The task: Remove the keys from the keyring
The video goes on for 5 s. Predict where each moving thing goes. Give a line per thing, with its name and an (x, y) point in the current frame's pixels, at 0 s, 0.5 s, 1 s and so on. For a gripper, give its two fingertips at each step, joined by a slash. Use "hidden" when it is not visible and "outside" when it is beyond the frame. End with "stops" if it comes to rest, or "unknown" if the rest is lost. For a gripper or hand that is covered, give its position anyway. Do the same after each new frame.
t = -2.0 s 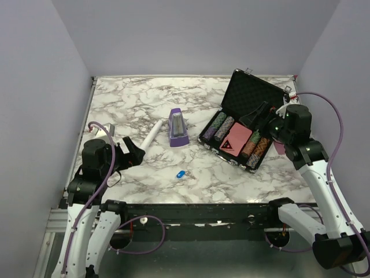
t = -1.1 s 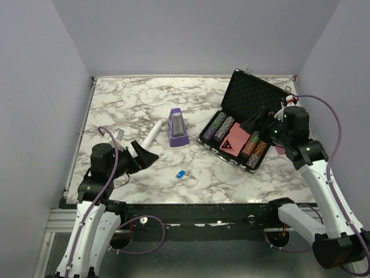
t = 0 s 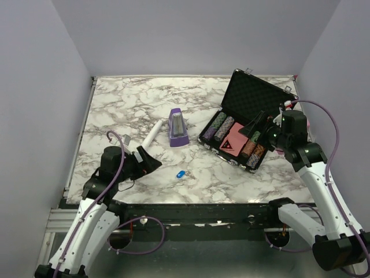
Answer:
keyring with blue tag and key: (184, 174) (184, 174) (184, 174) (184, 174) (184, 174) (184, 174) (179, 163) (174, 147) (167, 143) (162, 139) (159, 137)
robot's left gripper: (148, 168)/(161, 163) (165, 178)/(176, 173) (171, 176)/(180, 172) (178, 176)/(184, 172) (181, 175)/(184, 174) (181, 176)/(181, 176) (179, 165)/(179, 165) (175, 150)/(175, 150) (168, 147)/(168, 147) (163, 142)/(163, 142) (162, 141)/(162, 141)
robot's right gripper: (240, 130)/(255, 139) (235, 133)/(248, 141) (235, 133)/(247, 142) (235, 133)/(247, 142) (234, 134)/(247, 143) (231, 137)/(242, 145) (229, 134)/(232, 139) (200, 123)/(201, 125) (177, 125)/(173, 124) (166, 130)/(160, 128) (160, 134)/(154, 132)

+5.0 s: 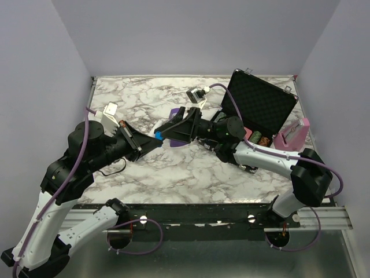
robot's left gripper: (162, 141)/(162, 141) (160, 139)/(160, 139) (159, 137)/(159, 137) (158, 136)/(158, 136) (156, 137)/(156, 137) (156, 138)/(156, 138) (153, 139)/(153, 139) (153, 139)/(153, 139) (154, 139)/(154, 139) stops
robot's right gripper: (160, 134)/(154, 132) (159, 135)/(154, 133) (158, 135)/(154, 134) (157, 135)/(155, 134) (156, 135)/(155, 135) (156, 136)/(155, 135) (155, 137)/(154, 137) (154, 137)/(154, 137) stops

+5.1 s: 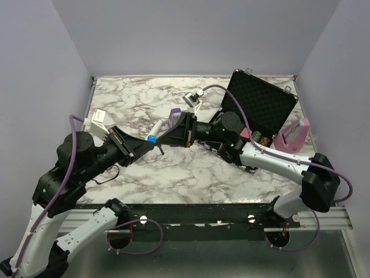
keyring with blue tag and key: (155, 142) (162, 158) (176, 174) (182, 180) (183, 181) (181, 178) stops
robot's left gripper: (153, 144)/(154, 143) (142, 151)/(149, 149) (154, 161)/(160, 165) (165, 162)/(167, 168) (168, 166)/(169, 172) (170, 172)/(171, 174) (168, 165)/(168, 167) (170, 164)/(170, 167) (176, 166)/(176, 169) (179, 167)/(179, 168) (179, 167)/(179, 167)
robot's right gripper: (156, 141)/(156, 141) (166, 155)/(166, 155) (178, 169)/(178, 169) (182, 176)/(182, 176) (181, 179)/(181, 179) (180, 172)/(180, 172) (180, 170)/(180, 170) stops

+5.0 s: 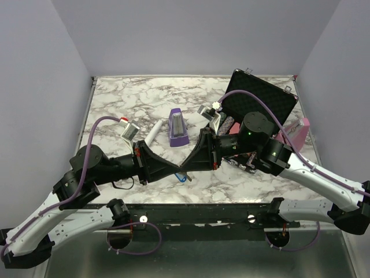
keyring with blue tag and key: (183, 176) (183, 175) (183, 174) (182, 175) (182, 177) (182, 175) (182, 174) (182, 174) (184, 175) (185, 181) (186, 188)
robot's left gripper: (179, 167)/(179, 167) (179, 166)/(179, 166) (179, 166)/(179, 166) (180, 167)/(180, 167) (181, 171)/(181, 171) (174, 163)/(180, 170) (172, 162)/(174, 164) (178, 164)/(178, 164) (179, 166)/(179, 166) (181, 174)/(181, 174) (181, 181)/(181, 181)
robot's right gripper: (180, 169)/(180, 168) (180, 168)/(179, 167) (179, 166)/(179, 166) (180, 167)/(180, 167) (181, 170)/(181, 170) (181, 171)/(181, 171) (181, 169)/(181, 169) (181, 169)/(181, 169) (182, 169)/(182, 169) (184, 175)/(184, 175) (184, 183)/(184, 183)

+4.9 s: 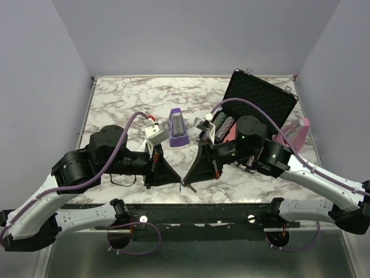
keyring with blue tag and key: (186, 187) (187, 193) (187, 196) (187, 199) (186, 196) (184, 185) (181, 176) (183, 174) (181, 173) (176, 174) (175, 173)
robot's left gripper: (181, 179)/(181, 179) (182, 187)/(182, 187) (182, 190)/(182, 190) (183, 194)/(183, 194) (183, 192)/(183, 194) (156, 168)/(162, 186) (147, 163)/(151, 170) (146, 156)/(153, 163) (163, 155)/(168, 162) (170, 161)/(173, 165) (169, 162)/(172, 167)
robot's right gripper: (184, 181)/(184, 181) (184, 188)/(184, 188) (185, 191)/(185, 191) (185, 195)/(185, 195) (185, 195)/(185, 195) (185, 182)/(185, 182) (180, 171)/(180, 171) (184, 168)/(184, 168) (181, 168)/(181, 168) (175, 169)/(175, 169) (175, 168)/(175, 168)

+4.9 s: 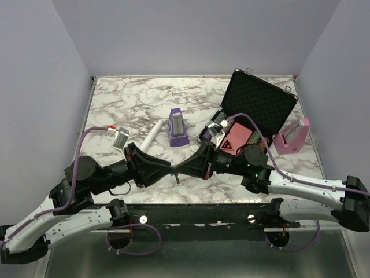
keyring with blue tag and key: (175, 173) (177, 173) (177, 173) (177, 174) (176, 175) (176, 178) (175, 185) (174, 193) (176, 200) (178, 202) (175, 192)
robot's left gripper: (170, 163)/(173, 167) (168, 161)/(172, 167) (172, 163)/(175, 166) (173, 162)/(174, 164) (176, 164)/(177, 164) (176, 168)/(176, 168) (176, 175)/(176, 175) (175, 184)/(175, 184) (179, 193)/(179, 193) (178, 192)/(180, 195) (170, 173)/(177, 182)
robot's right gripper: (174, 168)/(174, 168) (177, 168)/(177, 168) (177, 168)/(177, 168) (177, 169)/(177, 169) (177, 169)/(177, 169) (176, 171)/(176, 171) (173, 179)/(173, 179) (172, 187)/(172, 187) (175, 195)/(175, 195) (177, 197)/(177, 197) (174, 186)/(174, 186)

